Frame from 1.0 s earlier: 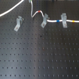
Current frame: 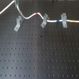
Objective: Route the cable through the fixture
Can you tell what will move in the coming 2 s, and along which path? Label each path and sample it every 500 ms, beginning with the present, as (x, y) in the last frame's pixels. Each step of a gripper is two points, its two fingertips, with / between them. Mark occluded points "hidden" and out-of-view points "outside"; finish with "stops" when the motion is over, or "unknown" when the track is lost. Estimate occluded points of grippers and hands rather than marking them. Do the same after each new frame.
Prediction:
robot gripper: (16, 7)/(18, 7) (16, 9)/(18, 9) (15, 11)/(17, 10) (15, 13)/(17, 12) (16, 14)/(17, 14)

